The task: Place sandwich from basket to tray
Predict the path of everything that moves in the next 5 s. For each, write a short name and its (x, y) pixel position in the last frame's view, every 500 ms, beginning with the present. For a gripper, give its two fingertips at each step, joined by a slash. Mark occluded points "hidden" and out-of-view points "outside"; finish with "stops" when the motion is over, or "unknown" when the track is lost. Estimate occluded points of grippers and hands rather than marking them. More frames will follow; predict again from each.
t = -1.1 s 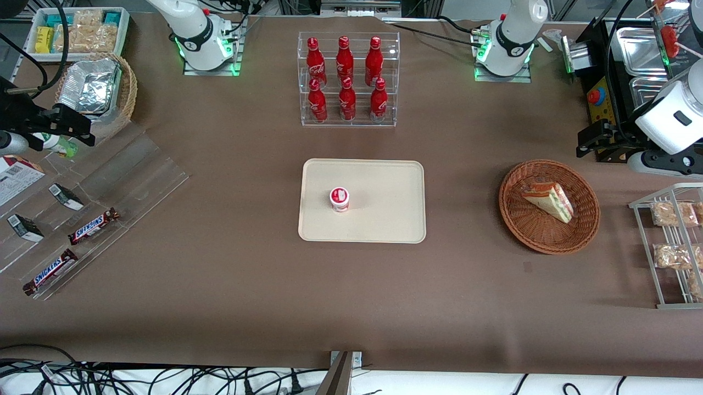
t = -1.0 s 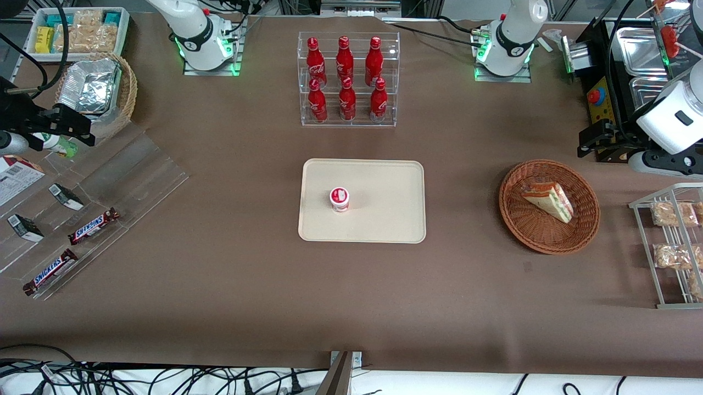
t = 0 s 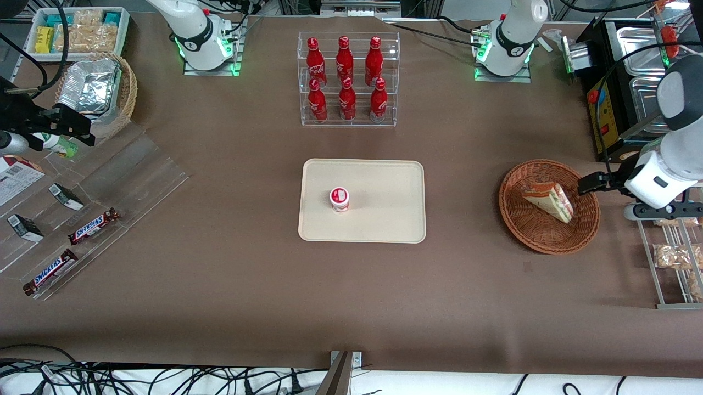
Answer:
triangular sandwich: (551, 201) (551, 201) (551, 201) (551, 201) (551, 201) (551, 201) (553, 201) (562, 206) (557, 209) (511, 204) (461, 191)
gripper: (581, 191)/(620, 190) (568, 194)/(600, 185) (552, 197)/(576, 181) (548, 197)/(569, 179) (543, 198)/(562, 180) (542, 202)/(558, 184) (542, 202)/(549, 193) (555, 202)/(560, 196) (550, 200)/(556, 197) (513, 188)/(520, 188) (453, 169)/(460, 171)

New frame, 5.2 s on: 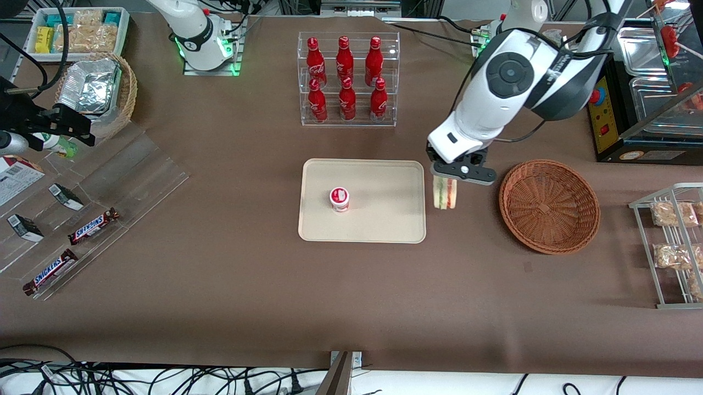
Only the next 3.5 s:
triangular sandwich: (445, 187) (415, 186) (400, 192) (396, 194) stops
gripper: (440, 166)/(447, 167) (407, 168)/(414, 169) (394, 179)/(400, 180) (393, 183)/(398, 184) (389, 182)/(402, 184) (392, 191)/(422, 191) (443, 212)/(477, 204) (459, 221)/(494, 210)

